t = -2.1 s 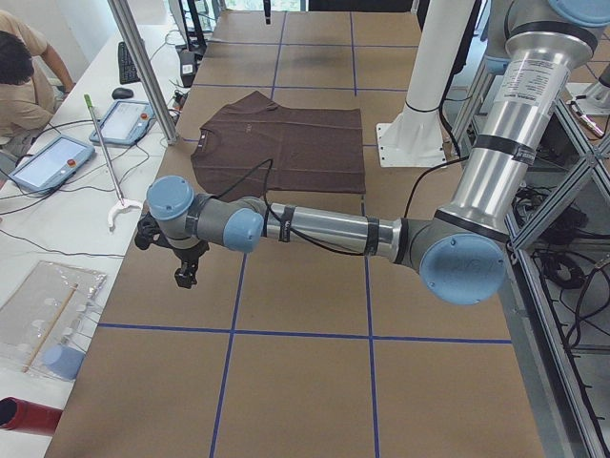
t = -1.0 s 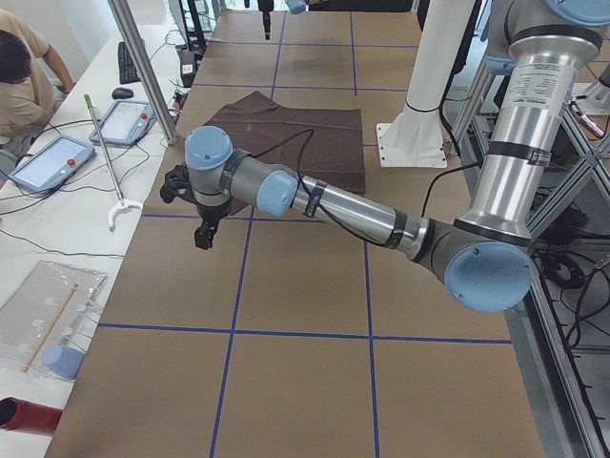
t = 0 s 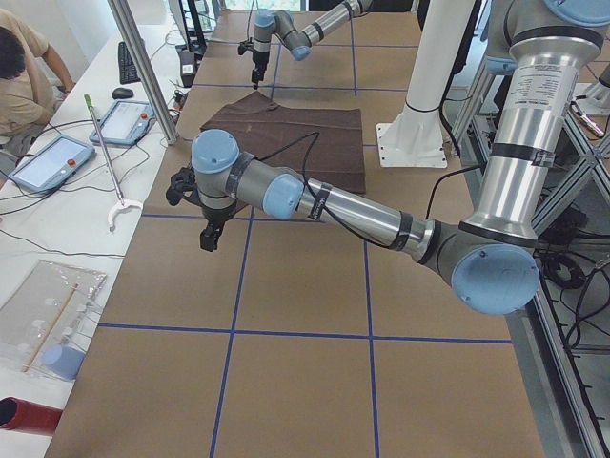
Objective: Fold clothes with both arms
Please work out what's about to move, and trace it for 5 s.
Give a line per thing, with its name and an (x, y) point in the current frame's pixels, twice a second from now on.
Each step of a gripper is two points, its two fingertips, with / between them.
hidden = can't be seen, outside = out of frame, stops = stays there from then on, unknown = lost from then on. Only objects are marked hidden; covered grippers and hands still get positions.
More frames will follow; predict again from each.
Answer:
robot's left gripper: (213, 247)/(228, 218) (213, 249)/(228, 220) (213, 248)/(228, 219) (213, 248)/(228, 219) (213, 250)/(228, 221) (214, 250)/(228, 221) (216, 251)/(230, 222) (232, 238)/(244, 212) (236, 211)/(240, 188) (236, 206)/(236, 188) (232, 218)/(231, 204)
robot's right gripper: (256, 90)/(262, 82) (252, 93)/(257, 85) (254, 94)/(258, 88) (256, 94)/(258, 91) (257, 95)/(257, 95) (249, 103)/(249, 103) (244, 122)/(244, 122) (240, 120)/(245, 114) (243, 88)/(250, 84) (246, 78)/(252, 74) (247, 79)/(253, 75)

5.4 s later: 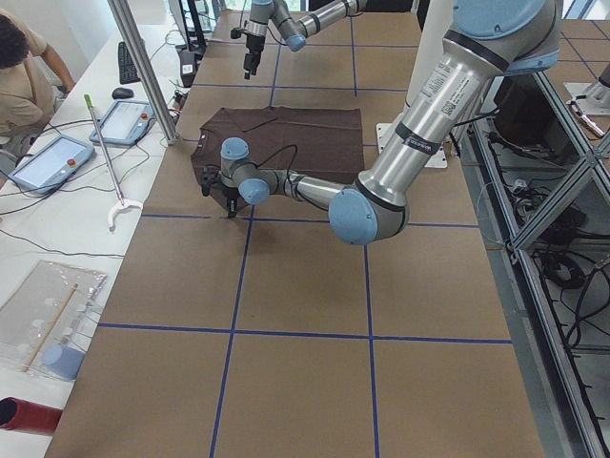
robot's left gripper: (231, 217)/(231, 208) (229, 202)/(229, 201) (226, 177)/(226, 176) (237, 163)/(237, 161) (263, 146)/(262, 131) (280, 139)/(279, 122) (281, 142)/(279, 125) (281, 143)/(279, 126) (281, 143)/(279, 127) (281, 145)/(279, 128) (315, 168)/(310, 152)
robot's right gripper: (247, 80)/(253, 76) (247, 81)/(253, 77) (247, 80)/(253, 76) (247, 80)/(254, 76) (274, 95)/(281, 92) (321, 107)/(329, 102) (349, 112)/(357, 105) (355, 114)/(362, 107) (356, 115)/(362, 110) (356, 112)/(357, 112) (355, 108)/(355, 108)

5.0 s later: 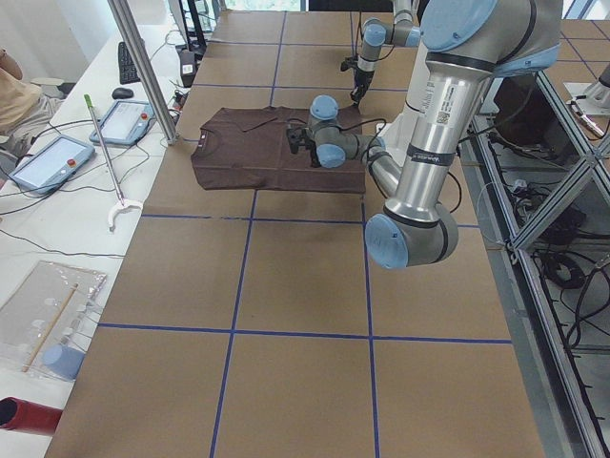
dark brown T-shirt: (279, 150) (279, 150) (279, 150) (279, 150) (281, 149) (292, 146) (304, 143) (294, 146) (282, 149) (272, 152) (269, 152)
robot's left gripper: (312, 166)/(307, 150) (346, 190)/(339, 176) (363, 192)/(355, 180) (368, 194)/(360, 183) (365, 192)/(362, 188) (368, 177)/(367, 176) (393, 148)/(393, 148) (359, 136)/(359, 135) (298, 149)/(298, 148) (250, 172)/(250, 172) (236, 188)/(235, 181)
robot's right gripper: (355, 108)/(355, 108) (354, 107)/(354, 107) (354, 107)/(354, 107) (354, 107)/(354, 107) (353, 107)/(354, 107) (355, 103)/(355, 103) (370, 82)/(370, 82) (337, 75)/(338, 75) (292, 86)/(293, 85) (255, 100)/(256, 99) (241, 106)/(244, 104)

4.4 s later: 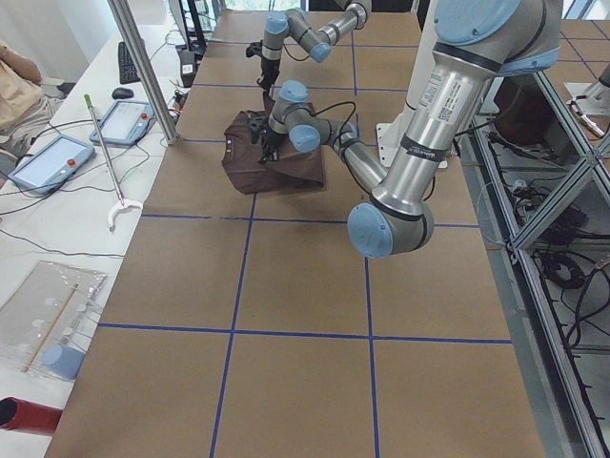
robot's left gripper: (256, 168)/(255, 167) (237, 188)/(236, 184) (241, 171)/(239, 156) (247, 163)/(244, 148) (250, 171)/(247, 156) stops
robot's right gripper: (260, 98)/(260, 98) (242, 105)/(244, 104) (247, 103)/(256, 98) (281, 103)/(292, 98) (289, 106)/(300, 100) (294, 108)/(305, 101) (298, 111)/(308, 104) (301, 110)/(306, 107) (304, 109)/(304, 109) (306, 104)/(306, 104) (300, 109)/(304, 107)

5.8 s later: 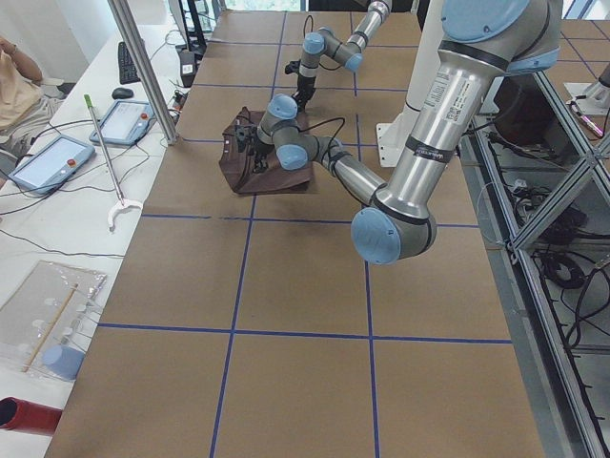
dark brown T-shirt: (267, 152) (268, 152) (300, 139) (335, 125) (335, 125) (335, 125) (335, 125) (326, 129) (312, 135) (298, 141) (284, 146)
robot's left gripper: (253, 172)/(250, 156) (253, 171)/(250, 155) (255, 167)/(252, 151) (278, 159)/(274, 143) (329, 157)/(323, 143) (342, 166)/(336, 154) (335, 169)/(332, 163) (332, 158)/(332, 157) (286, 161)/(285, 161) (223, 155)/(223, 154) (219, 139)/(218, 131)
robot's right gripper: (299, 112)/(302, 110) (299, 108)/(300, 108) (337, 91)/(338, 90) (384, 88)/(385, 87) (373, 89)/(380, 80) (358, 86)/(368, 77) (357, 87)/(367, 77) (357, 87)/(367, 78) (348, 89)/(358, 81) (320, 98)/(331, 92) (307, 114)/(318, 107)

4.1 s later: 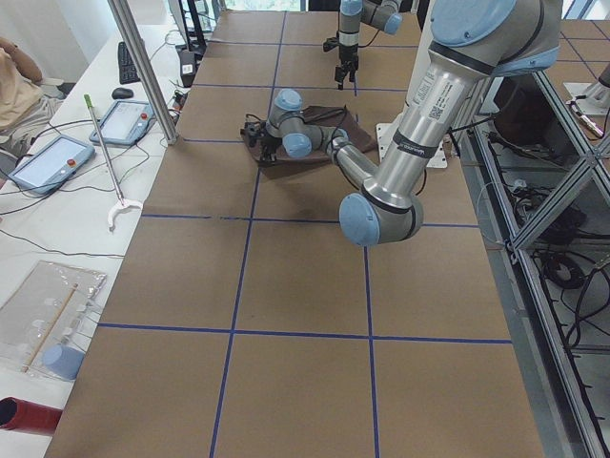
dark brown T-shirt: (308, 136) (294, 142) (280, 148) (274, 151) stops
robot's left gripper: (263, 162)/(263, 161) (216, 152)/(216, 151) (226, 139)/(223, 126) (233, 142)/(230, 127) (233, 143)/(230, 128) (233, 142)/(230, 127) (233, 138)/(230, 123) stops
robot's right gripper: (341, 91)/(351, 83) (314, 102)/(325, 95) (308, 120)/(317, 111) (321, 135)/(323, 121) (327, 136)/(327, 121) (328, 121)/(327, 107) (330, 116)/(330, 102) (326, 125)/(335, 116) (322, 129)/(331, 123) (321, 131)/(329, 126) (325, 131)/(327, 130)

